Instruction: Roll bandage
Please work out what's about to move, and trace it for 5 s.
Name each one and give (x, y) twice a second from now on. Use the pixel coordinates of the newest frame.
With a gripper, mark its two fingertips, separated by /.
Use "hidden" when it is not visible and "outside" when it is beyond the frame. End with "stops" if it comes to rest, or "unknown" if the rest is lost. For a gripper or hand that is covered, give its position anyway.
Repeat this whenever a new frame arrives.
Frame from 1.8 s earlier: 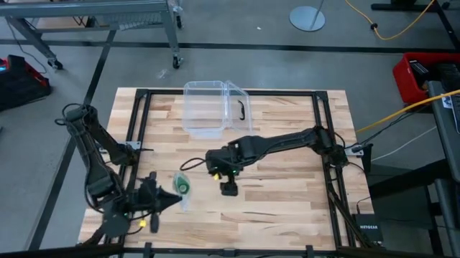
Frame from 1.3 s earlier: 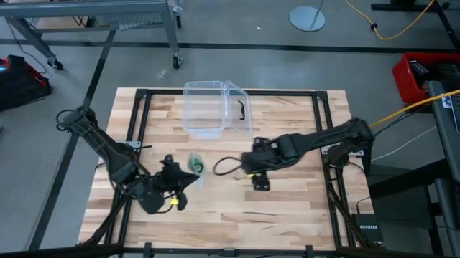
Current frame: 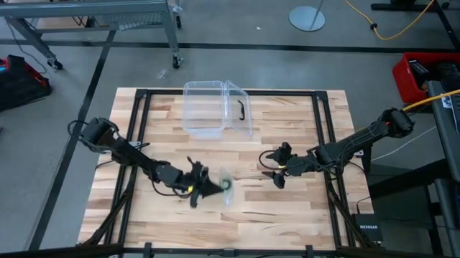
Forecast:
green bandage roll in clear bag: (226, 186) (225, 195) (224, 199) (223, 202) (222, 203) (222, 206) (222, 207) (221, 204) (224, 197) (232, 193) (240, 189)
robot's left gripper: (224, 191)/(224, 191) (222, 200)/(222, 200) (219, 205)/(219, 205) (219, 205)/(219, 205) (218, 207)/(218, 207) (218, 207)/(218, 207) (218, 207)/(218, 207) (218, 206)/(218, 206) (225, 192)/(224, 194) (226, 189)/(224, 193) (223, 195)/(221, 200)
robot's right gripper: (262, 173)/(266, 158) (260, 173)/(264, 158) (251, 181)/(248, 166) (236, 189)/(232, 175) (228, 190)/(223, 176) (231, 201)/(223, 187) (230, 204)/(223, 193) (229, 199)/(228, 198) (236, 196)/(236, 196) (243, 187)/(243, 186) (250, 185)/(250, 185)

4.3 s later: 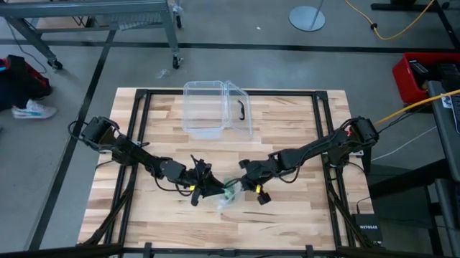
green bandage roll in clear bag: (229, 194) (237, 190) (241, 189) (239, 189) (236, 187) (236, 186) (235, 187) (232, 193) (229, 197) stops
robot's left gripper: (226, 188)/(225, 192) (224, 194)/(223, 198) (221, 192)/(220, 198) (221, 190)/(220, 197) (222, 186)/(222, 192) (224, 185)/(223, 192) (223, 189)/(223, 190) (219, 196)/(219, 196) (213, 198)/(213, 198) (215, 198)/(215, 198) (216, 195)/(216, 195)
robot's right gripper: (241, 191)/(241, 191) (244, 183)/(244, 183) (255, 190)/(255, 189) (249, 187)/(249, 187) (247, 187)/(247, 187) (247, 187)/(247, 187) (248, 187)/(248, 187) (252, 182)/(252, 181) (251, 181)/(251, 179) (233, 179)/(231, 172) (223, 193)/(220, 185)

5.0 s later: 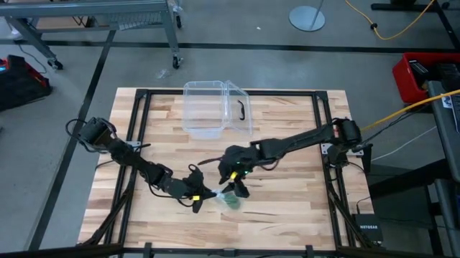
green bandage roll in clear bag: (229, 199) (230, 199) (231, 199) (231, 199) (228, 203) (224, 207) (220, 208) (221, 208) (223, 207) (224, 205) (225, 204)
robot's left gripper: (216, 195)/(216, 195) (216, 196)/(216, 196) (216, 196)/(216, 196) (216, 196)/(216, 196) (217, 194)/(217, 194) (217, 193)/(217, 193) (217, 192)/(217, 192) (216, 189)/(217, 194) (218, 185)/(219, 192) (218, 187)/(218, 187) (219, 184)/(219, 184)
robot's right gripper: (223, 193)/(220, 185) (215, 195)/(212, 187) (215, 196)/(212, 187) (213, 195)/(212, 190) (217, 193)/(217, 192) (220, 193)/(220, 192) (224, 193)/(224, 192) (223, 192)/(223, 191) (220, 190)/(220, 189) (221, 189)/(221, 188) (225, 189)/(225, 188)

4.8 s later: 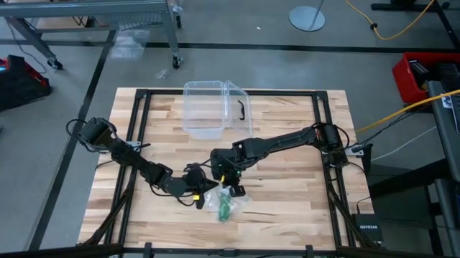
green bandage roll in clear bag: (225, 204) (226, 203) (227, 201) (224, 199) (219, 197) (213, 195) (208, 191) (207, 188) (207, 188) (201, 190) (190, 192)
robot's left gripper: (219, 183)/(219, 183) (219, 187)/(219, 187) (218, 186)/(219, 192) (221, 182)/(222, 187) (222, 184)/(222, 184) (220, 183)/(220, 183) (219, 182)/(219, 182) (220, 182)/(220, 182) (219, 181)/(219, 181) (209, 181)/(209, 181) (194, 184)/(194, 184)
robot's right gripper: (224, 189)/(224, 188) (227, 189)/(227, 188) (224, 187)/(223, 186) (217, 186)/(217, 185) (220, 185)/(220, 185) (222, 184)/(222, 182) (223, 184)/(223, 183) (224, 184)/(224, 183) (228, 181)/(228, 181) (227, 180)/(227, 179) (209, 185)/(208, 176)

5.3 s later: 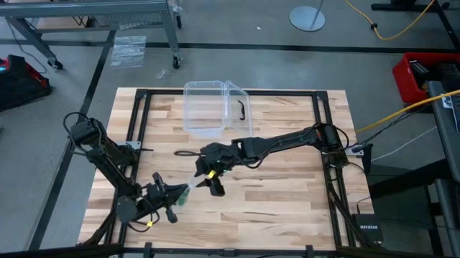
green bandage roll in clear bag: (183, 193) (183, 194) (183, 195) (184, 196) (184, 196) (185, 198) (186, 201) (185, 203) (185, 201) (189, 201) (190, 197)
robot's left gripper: (187, 185)/(187, 185) (187, 186)/(187, 186) (187, 186)/(187, 186) (188, 187)/(188, 187) (188, 187)/(188, 187) (188, 187)/(188, 187) (191, 191)/(191, 193) (193, 192)/(193, 193) (192, 189)/(192, 189) (190, 185)/(190, 185) (184, 188)/(184, 189)
robot's right gripper: (198, 187)/(196, 177) (194, 195)/(191, 185) (192, 192)/(190, 182) (190, 193)/(189, 183) (190, 192)/(189, 186) (190, 190)/(190, 189) (192, 194)/(191, 193) (192, 195)/(191, 194) (193, 195)/(192, 194) (196, 197)/(196, 196) (197, 196)/(196, 195)

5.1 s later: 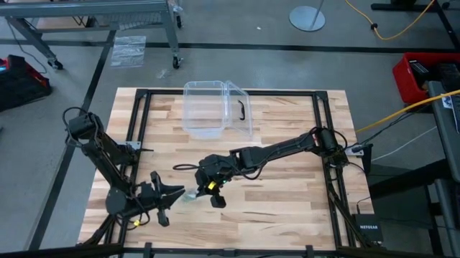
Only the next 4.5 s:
green bandage roll in clear bag: (189, 196) (183, 201) (183, 201) (183, 201) (183, 200) (184, 200) (187, 200) (193, 204) (199, 204) (200, 204)
robot's left gripper: (184, 188)/(185, 190) (188, 188)/(190, 196) (192, 192)/(193, 196) (192, 192)/(192, 192) (191, 189)/(191, 189) (192, 190)/(192, 190) (192, 191)/(192, 195) (197, 193)/(197, 200) (200, 193)/(200, 200) (200, 197)/(200, 198)

